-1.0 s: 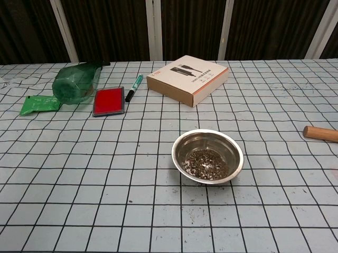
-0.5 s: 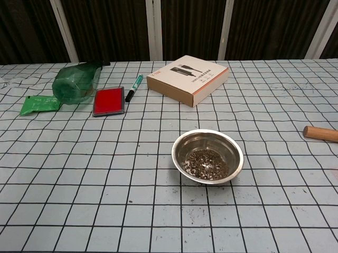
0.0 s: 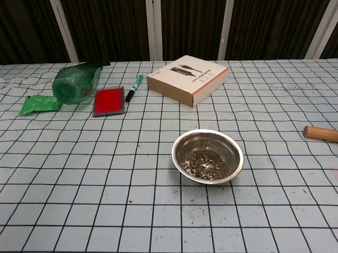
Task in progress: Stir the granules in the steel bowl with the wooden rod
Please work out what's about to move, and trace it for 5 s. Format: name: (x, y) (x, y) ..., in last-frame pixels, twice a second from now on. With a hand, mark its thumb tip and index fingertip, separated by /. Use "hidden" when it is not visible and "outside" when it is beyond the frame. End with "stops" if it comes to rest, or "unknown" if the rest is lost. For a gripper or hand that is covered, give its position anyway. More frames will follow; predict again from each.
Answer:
wooden rod: (321, 134) (321, 134) (321, 134) (321, 134) (321, 134) (321, 134) (321, 134) (322, 135) (322, 131) (323, 114) (325, 89)
five-fingered robot hand: outside outside outside (337, 125)/(324, 93) (330, 138)/(320, 110) (327, 142)/(321, 120) (324, 139)/(321, 127) (324, 139)/(322, 130) (324, 137)/(323, 127) (329, 120)/(327, 109) (332, 85)/(331, 72)

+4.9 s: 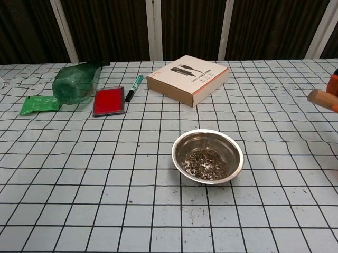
wooden rod: (324, 100) (318, 56) (262, 55) (236, 64) (222, 85) (219, 102) (218, 95) (217, 102) (217, 106) (264, 65) (326, 45)
five-fingered robot hand: (332, 107)/(329, 94) (332, 20)/(337, 6) outside (244, 14)/(252, 0) (230, 48)/(236, 35) (225, 72)/(230, 58) (224, 63)/(229, 48) (222, 72)/(227, 57) (220, 77)/(225, 60) (267, 17)/(273, 12) (329, 36)/(335, 17)

